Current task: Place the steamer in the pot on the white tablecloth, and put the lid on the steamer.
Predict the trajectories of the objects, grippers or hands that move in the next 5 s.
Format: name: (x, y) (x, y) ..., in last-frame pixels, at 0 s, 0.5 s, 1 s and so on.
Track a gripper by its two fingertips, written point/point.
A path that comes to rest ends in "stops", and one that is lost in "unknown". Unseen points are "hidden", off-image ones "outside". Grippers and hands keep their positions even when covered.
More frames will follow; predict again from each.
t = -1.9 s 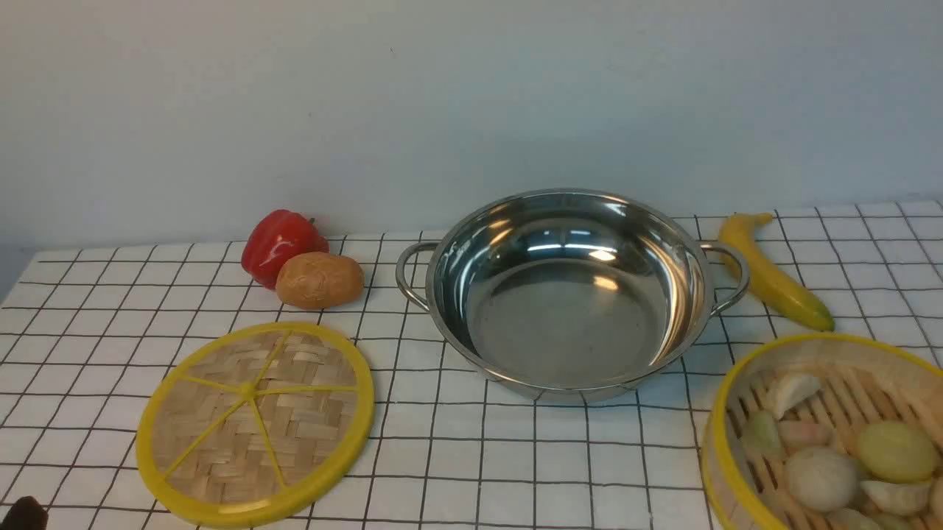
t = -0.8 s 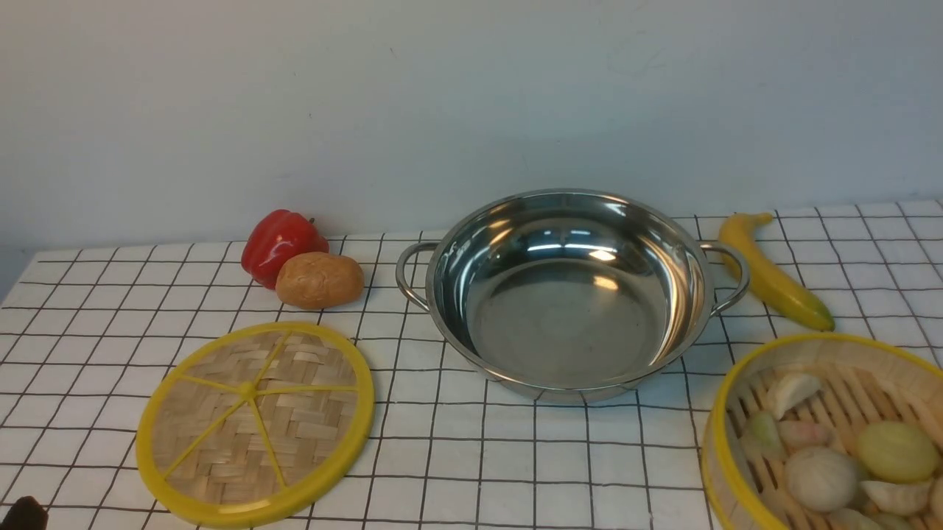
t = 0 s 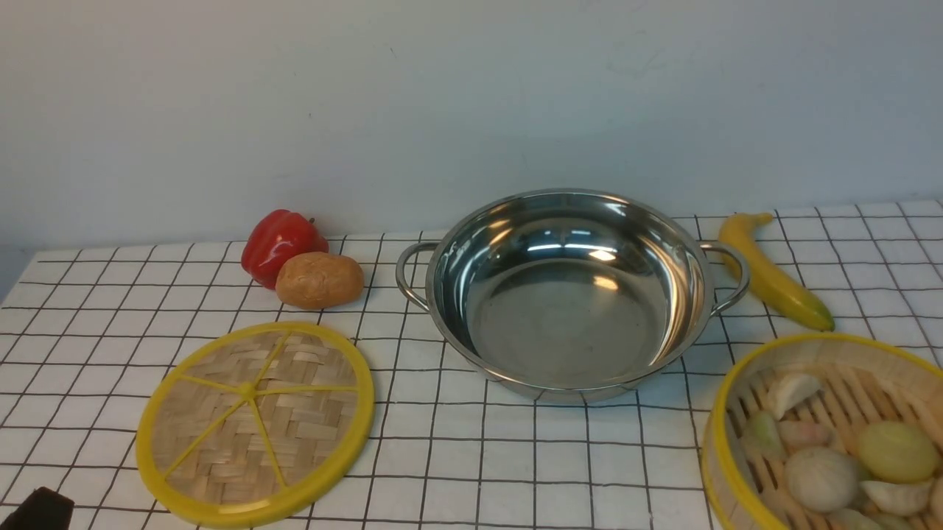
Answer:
yellow-rimmed bamboo steamer with food: (843, 451) (843, 451) (843, 451) (843, 451) (843, 451) (843, 451) (843, 451) (843, 451) (846, 449) (863, 424) (738, 324)
robot's left gripper: (40, 521)/(61, 503) outside outside (84, 429)/(123, 431) (137, 430)/(171, 432) (150, 428)/(184, 429) stops

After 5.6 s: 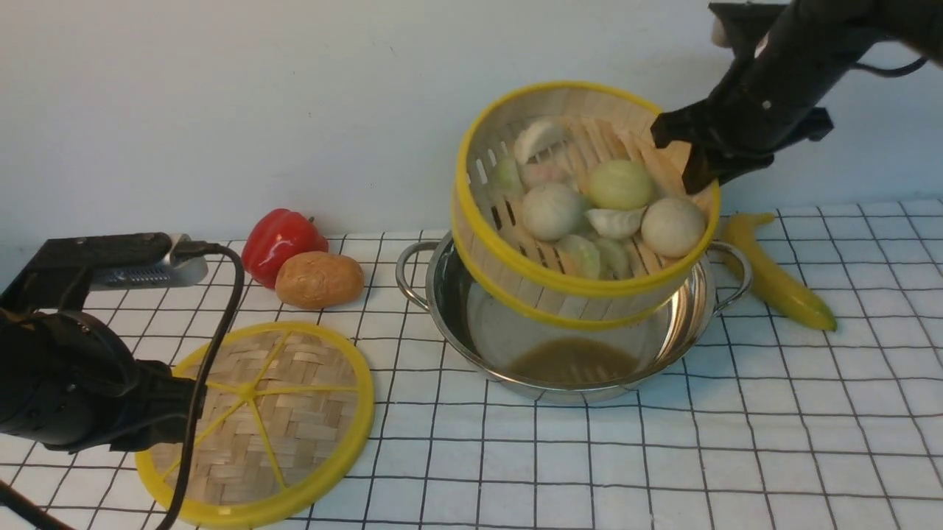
yellow-rimmed bamboo steamer with food: (586, 205) (584, 281) (576, 286) (570, 292) stops
yellow-rimmed woven bamboo lid: (255, 423) (255, 423) (255, 423) (255, 423) (255, 423) (255, 423) (255, 423) (255, 423) (255, 423) (249, 396) (282, 285)
robot's left gripper: (159, 425)/(193, 425) (164, 424)/(198, 423) (164, 423)/(198, 423) (164, 423)/(198, 423) (164, 410)/(197, 409) (176, 341)/(209, 341) (217, 362)/(245, 361) (226, 366)/(254, 365) (236, 384)/(262, 383) (244, 390)/(259, 390) (245, 222)/(261, 224)
robot's right gripper: (689, 188)/(696, 188) (675, 264)/(682, 264) (666, 274)/(673, 274) (658, 276)/(671, 276) (650, 241)/(684, 239) outside outside outside stops

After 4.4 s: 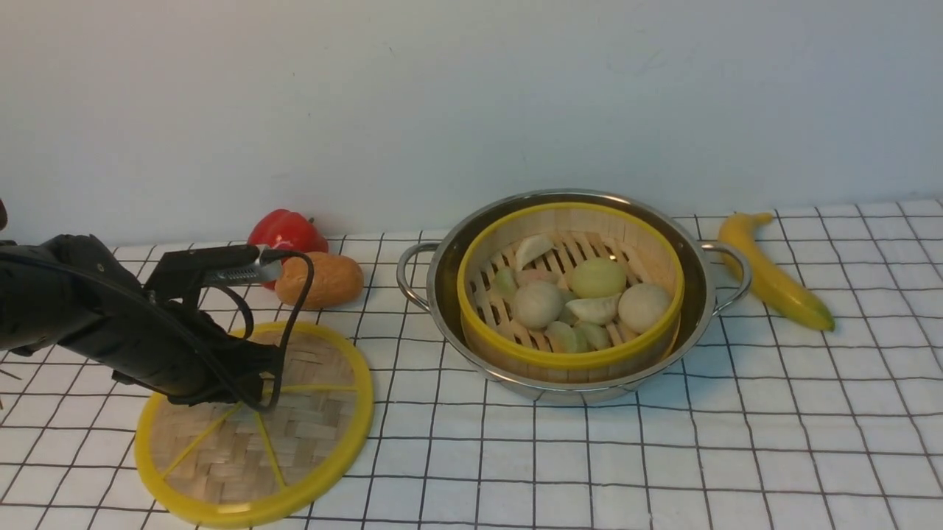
yellow-rimmed woven bamboo lid: (255, 423) (225, 292) (508, 259) (563, 266) (569, 262) (570, 268) (570, 280) stops
robot's left gripper: (247, 393)/(261, 392) (212, 259)/(228, 260) (496, 215)/(510, 221) (562, 224)/(576, 232) (567, 221)/(580, 229) (569, 223)/(582, 231) (567, 239)/(579, 247) (562, 235)/(580, 247) (482, 70)/(541, 112) outside (85, 26)/(85, 26)

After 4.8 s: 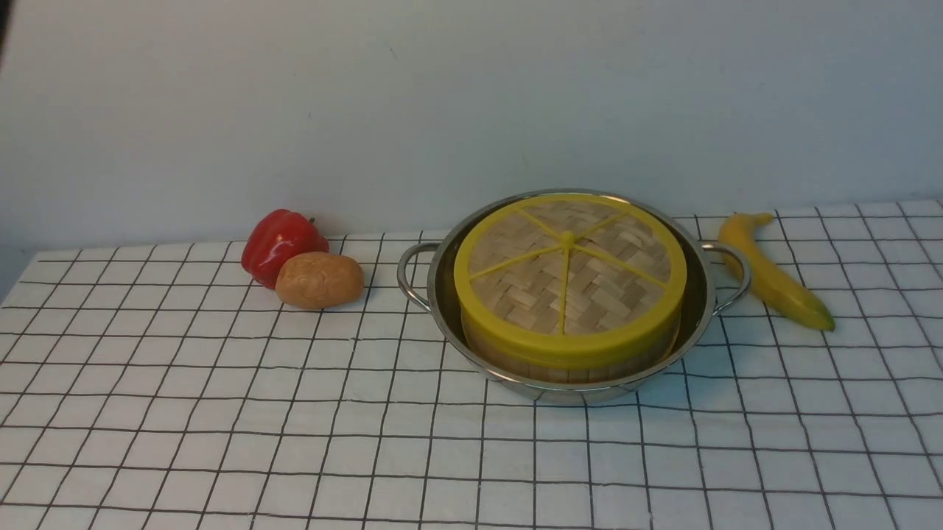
robot's left gripper: outside (38, 340)/(38, 340) (86, 449)/(87, 449) (116, 448)/(123, 453) (59, 422)/(71, 429) outside outside outside outside stops

